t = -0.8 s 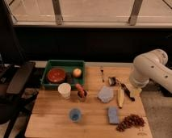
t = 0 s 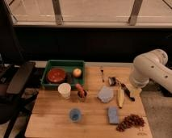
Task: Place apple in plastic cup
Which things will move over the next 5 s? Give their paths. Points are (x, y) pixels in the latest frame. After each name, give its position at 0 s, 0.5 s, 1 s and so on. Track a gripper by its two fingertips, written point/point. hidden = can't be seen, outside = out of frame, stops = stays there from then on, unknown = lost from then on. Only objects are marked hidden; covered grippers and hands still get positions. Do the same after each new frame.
robot's right gripper: (132, 98)/(128, 82) (132, 98)/(128, 82) (132, 98)/(128, 82) (132, 97)/(128, 81) (119, 86)/(115, 72) (114, 85)/(110, 70) (113, 83)/(109, 69) (99, 80)/(96, 66) (88, 77)/(85, 64) (81, 73)/(79, 61) (83, 75)/(80, 63)

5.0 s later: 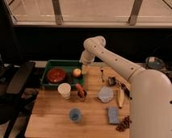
apple: (77, 72) (77, 72) (77, 72) (78, 73) (77, 72) (81, 66) (87, 68) (92, 78) (93, 88) (89, 89) (80, 98)
robot's right gripper: (83, 75)/(80, 63) (80, 76)/(76, 65) (79, 77)/(77, 66) (77, 80)/(75, 70) (75, 76)/(74, 73) (78, 68)/(78, 67) (86, 69)/(86, 68) (90, 80)/(90, 79) (90, 92)/(90, 91) (89, 92)/(89, 90) (77, 101)/(77, 100)

